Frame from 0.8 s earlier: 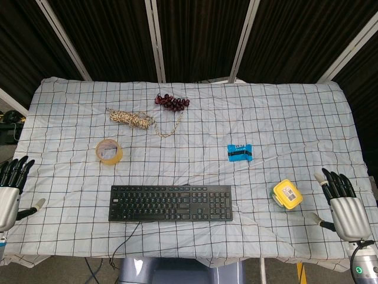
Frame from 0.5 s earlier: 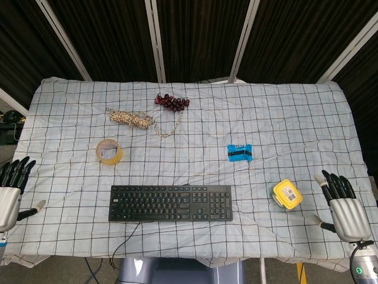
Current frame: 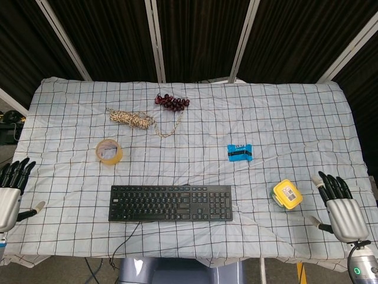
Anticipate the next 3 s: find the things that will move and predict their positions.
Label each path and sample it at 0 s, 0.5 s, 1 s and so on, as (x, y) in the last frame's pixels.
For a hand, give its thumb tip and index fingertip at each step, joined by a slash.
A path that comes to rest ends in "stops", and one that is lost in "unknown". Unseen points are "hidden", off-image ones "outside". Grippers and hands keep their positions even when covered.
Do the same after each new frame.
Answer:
right robot hand: (308, 217)/(312, 177) (280, 217)/(277, 187) (256, 219)/(247, 198) (243, 223)/(233, 205) (240, 225)/(229, 204) (239, 226)/(228, 205) (238, 218)/(228, 192)

